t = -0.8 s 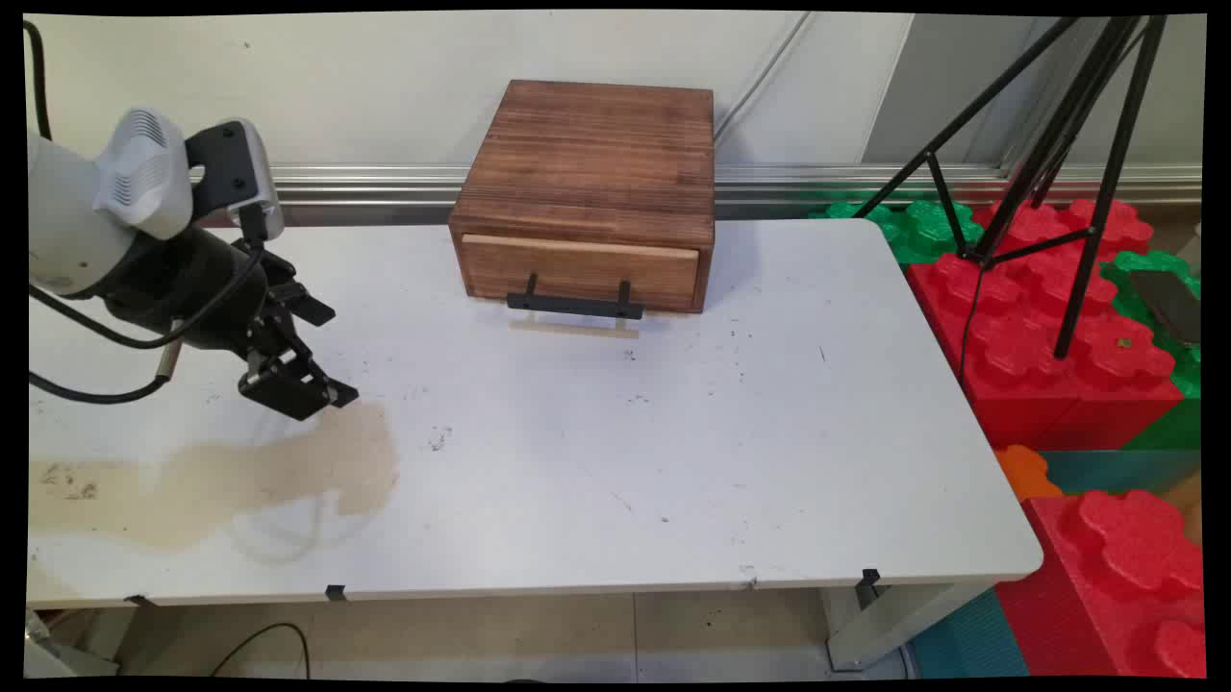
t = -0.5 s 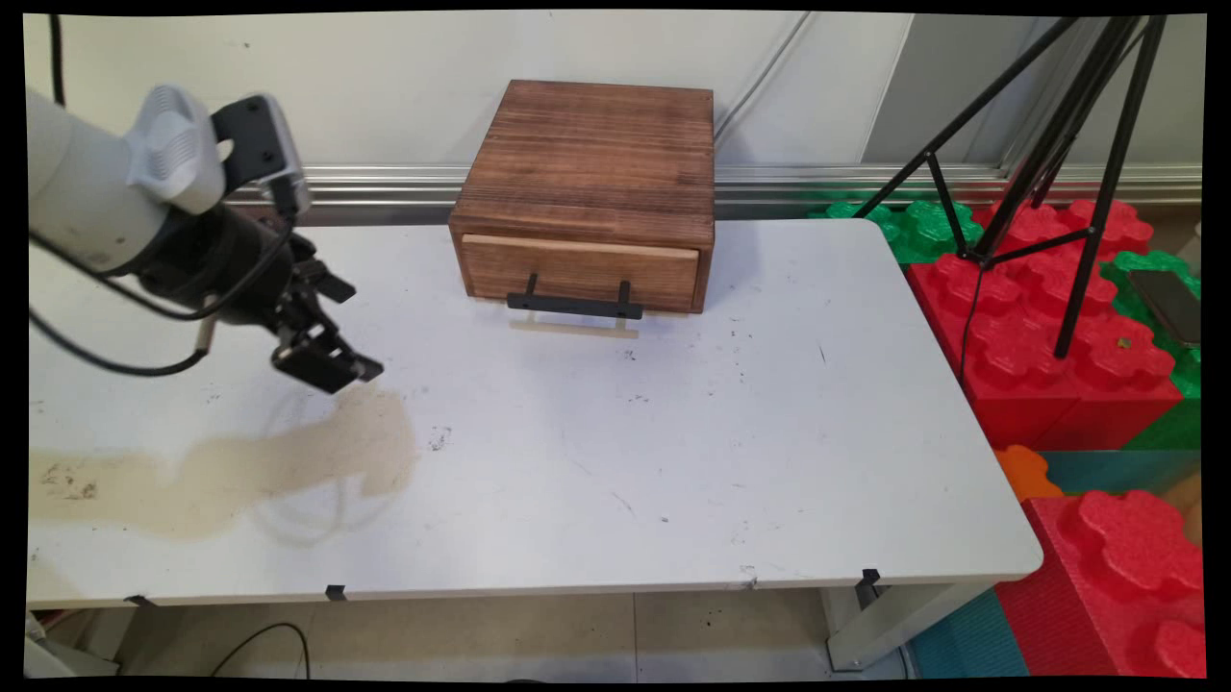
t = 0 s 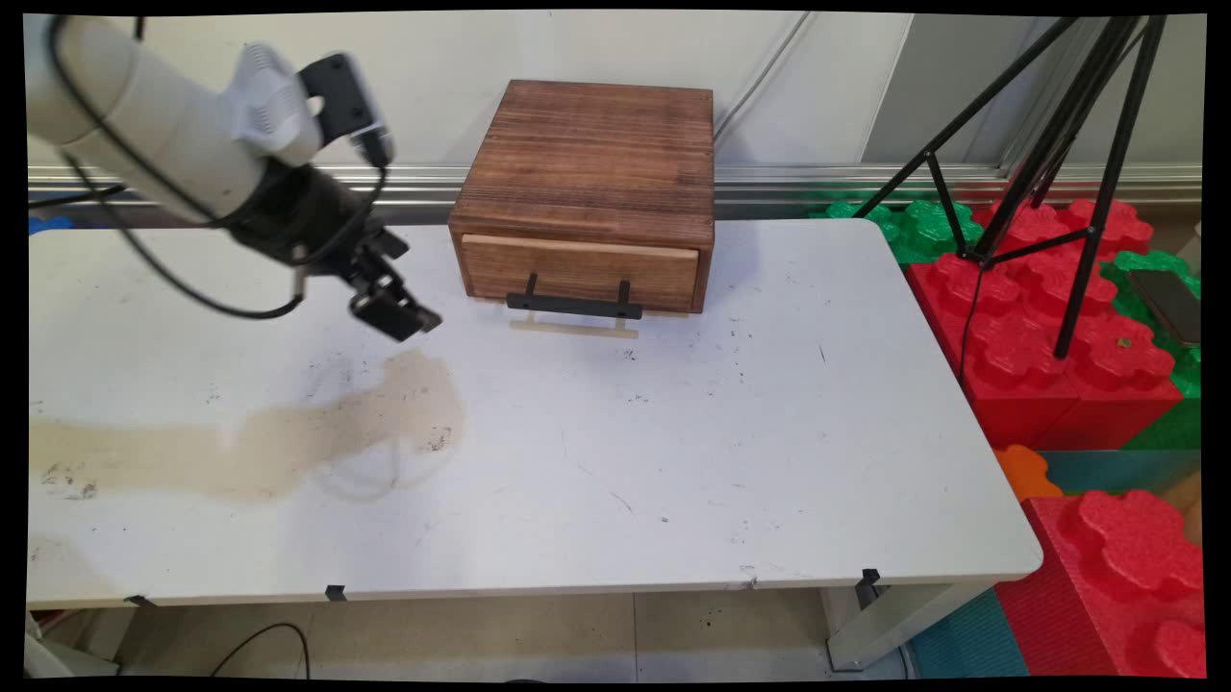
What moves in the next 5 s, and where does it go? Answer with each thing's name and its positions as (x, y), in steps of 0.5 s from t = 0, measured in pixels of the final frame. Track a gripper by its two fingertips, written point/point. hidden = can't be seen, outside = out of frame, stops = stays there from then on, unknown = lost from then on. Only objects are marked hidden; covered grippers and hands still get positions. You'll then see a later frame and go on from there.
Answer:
wooden drawer with black handle: (589, 208) (589, 208) (589, 208) (589, 208) (589, 208) (588, 210) (587, 215) (586, 224) (583, 238) (581, 256) (578, 276)
small blue box: hidden hidden hidden hidden hidden hidden hidden (602, 246) (601, 254) (597, 270) (595, 290)
black robot gripper: (439, 321)/(408, 248) (496, 303)/(469, 232) (543, 321)/(524, 256) (574, 335)/(559, 270) (587, 346)/(572, 283) (594, 357)/(578, 295) (594, 368)/(577, 304) (587, 382)/(572, 316) (573, 401)/(560, 335) (559, 425)/(549, 358) (544, 459)/(536, 386)

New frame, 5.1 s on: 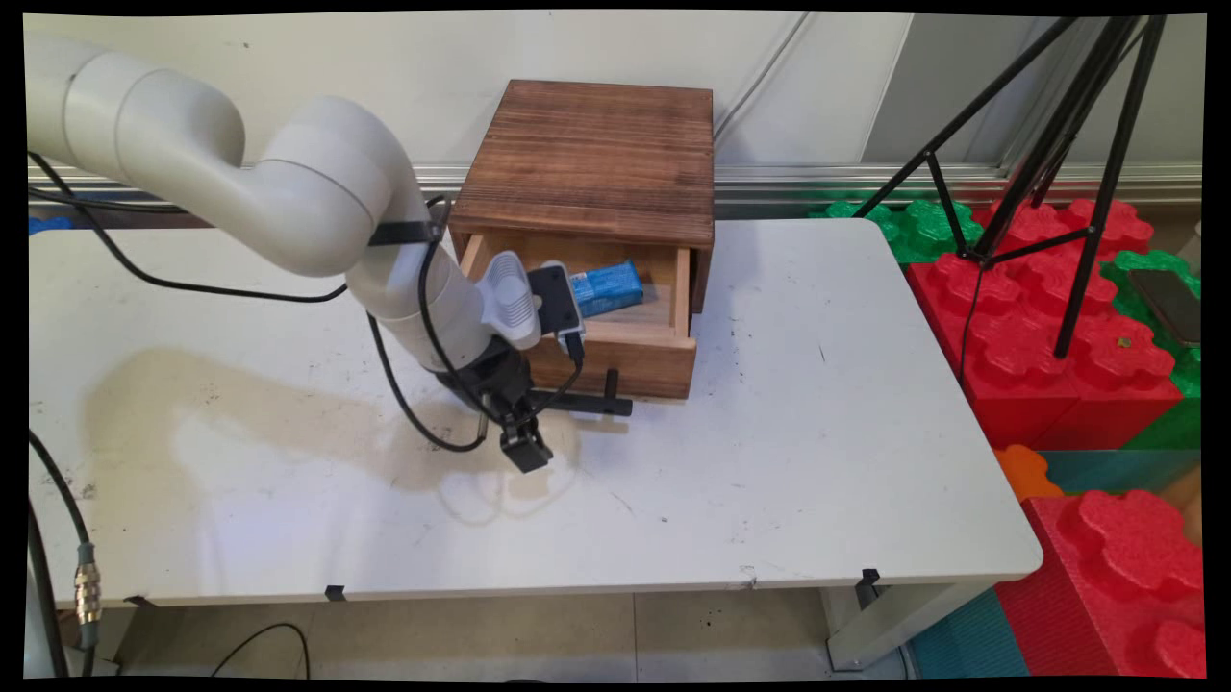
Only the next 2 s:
wooden drawer with black handle: (577, 279) (575, 299) (571, 321) (569, 339) (567, 350)
small blue box: (594, 292) (590, 313) (587, 333) (583, 349) (581, 359)
black robot gripper: (542, 463)/(535, 390) (530, 494)/(523, 419) (521, 527)/(514, 448) (509, 557)/(504, 472) (502, 575)/(498, 486)

